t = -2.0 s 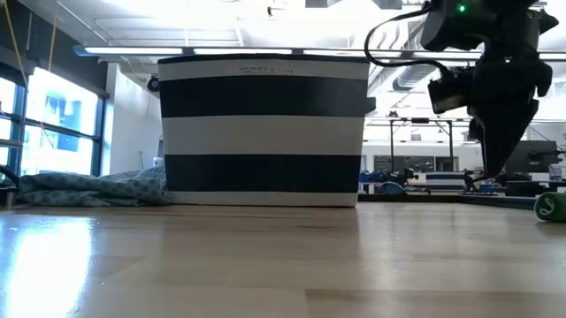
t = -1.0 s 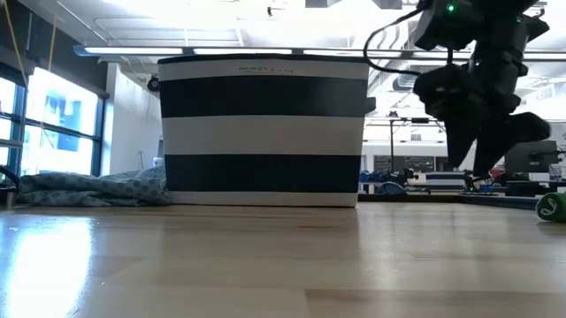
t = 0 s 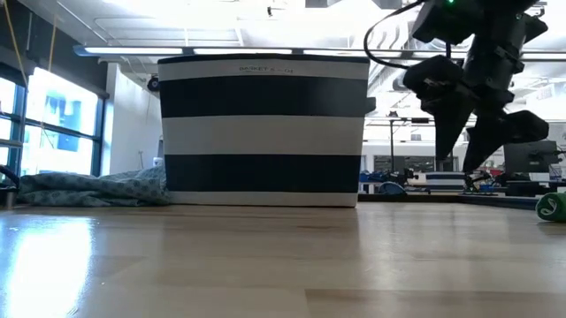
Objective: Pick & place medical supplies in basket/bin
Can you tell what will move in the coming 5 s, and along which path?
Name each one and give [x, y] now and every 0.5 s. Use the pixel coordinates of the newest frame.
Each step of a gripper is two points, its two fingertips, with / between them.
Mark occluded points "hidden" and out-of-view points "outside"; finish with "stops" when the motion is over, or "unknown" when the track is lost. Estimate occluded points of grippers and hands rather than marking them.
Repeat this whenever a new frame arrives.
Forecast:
green bandage roll: [556, 208] [556, 208] [556, 208] [556, 208] [558, 208] [561, 207] [562, 207] [557, 201] [547, 186] [500, 157] [398, 107]
robot's right gripper: [440, 159]/[464, 172] [492, 170]/[498, 180] [523, 180]/[517, 183] [532, 181]/[517, 183] outside/[543, 204] outside outside/[562, 219] outside/[561, 218] outside [517, 168]/[511, 172] [368, 31]/[369, 44]

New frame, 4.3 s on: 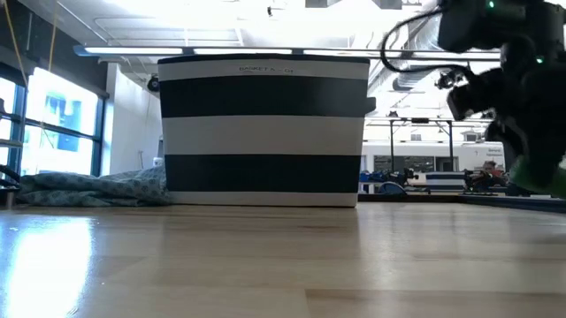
green bandage roll: [541, 178] [439, 127] [337, 77] [256, 37] hidden hidden hidden hidden hidden hidden hidden
robot's right gripper: [541, 188]/[532, 190] [455, 117]/[452, 124] outside [241, 37]/[246, 44] [231, 105]/[237, 112] [238, 128]/[243, 135] [231, 121]/[239, 133] [237, 79]/[248, 97] [270, 24]/[279, 45] outside/[348, 7] outside

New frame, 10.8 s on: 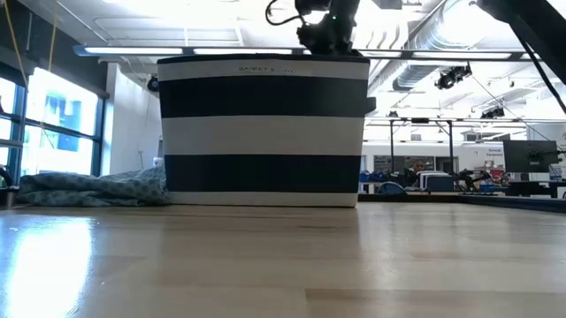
robot's right gripper: [318, 86]/[327, 90] [324, 84]/[332, 92] [319, 112]/[327, 118] [317, 118]/[325, 123] [320, 115]/[330, 120] [315, 114]/[330, 119] [315, 112]/[330, 118] [314, 110]/[331, 118] [313, 99]/[330, 109] [313, 53]/[323, 62] [330, 3]/[330, 4]

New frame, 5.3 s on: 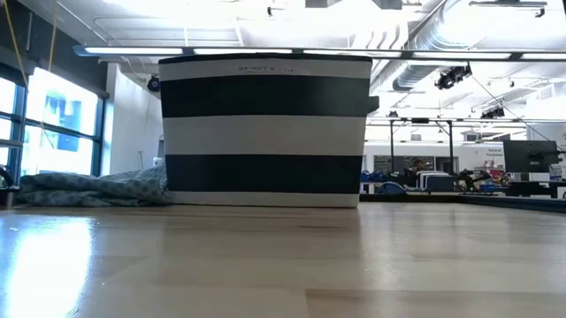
robot's left gripper: outside outside outside outside [152, 24]/[153, 23] [142, 37]/[142, 35] [134, 54]/[135, 53] [174, 39]/[175, 37] [176, 32]/[177, 30] [178, 32]/[179, 29] [155, 47]/[155, 44]
robot's right gripper: outside outside outside outside [428, 18]/[428, 18] [476, 31]/[476, 31] [477, 44]/[477, 44] [476, 43]/[476, 43] [479, 39]/[479, 39] [481, 45]/[481, 45] [482, 47]/[482, 47]

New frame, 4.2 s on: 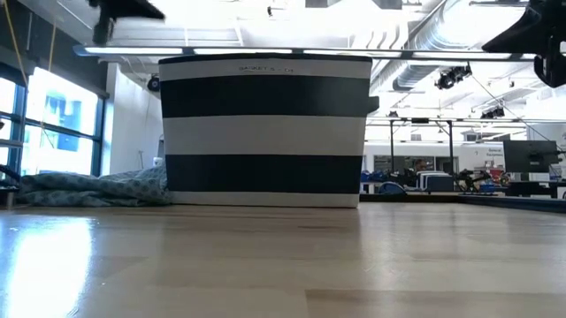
robot's left gripper: [167, 18]/[167, 16] [168, 29]/[168, 27] [155, 59]/[155, 57] [154, 95]/[154, 92] [149, 100]/[149, 97] [147, 104]/[147, 99] [148, 106]/[145, 99] [148, 105]/[144, 101] [129, 87]/[119, 81] [132, 86]/[122, 81] [128, 100]/[118, 96]
robot's right gripper: [481, 48]/[481, 48] [481, 43]/[481, 43] [484, 63]/[484, 63] [454, 76]/[454, 76] [433, 89]/[433, 89] [440, 65]/[440, 65] [439, 78]/[439, 78] stops

